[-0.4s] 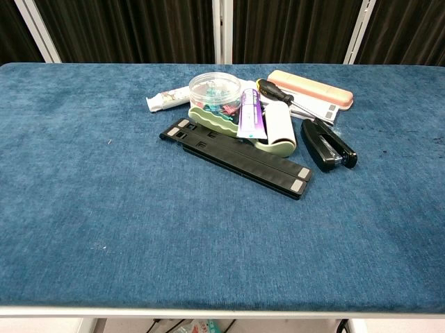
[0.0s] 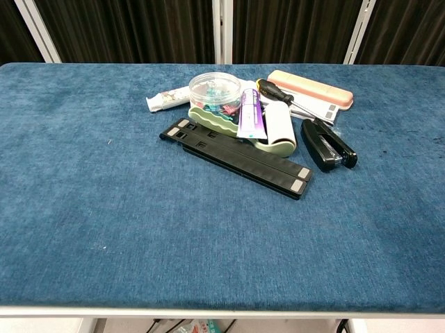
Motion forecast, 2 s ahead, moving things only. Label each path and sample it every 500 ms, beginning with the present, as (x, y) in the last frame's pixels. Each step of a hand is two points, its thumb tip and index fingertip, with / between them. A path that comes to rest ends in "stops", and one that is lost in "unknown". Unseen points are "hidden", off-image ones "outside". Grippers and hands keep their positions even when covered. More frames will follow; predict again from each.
green-handled lint roller: (253, 129) (253, 129) (252, 128) (256, 118) (259, 112)
purple and white tube: (251, 113) (251, 113) (251, 113) (246, 107) (243, 103)
black and yellow screwdriver: (285, 97) (285, 97) (285, 97) (295, 106) (300, 111)
right robot hand: outside (339, 151)/(332, 74) (283, 154)/(275, 94) (287, 141)/(274, 79) (290, 133)/(273, 70)

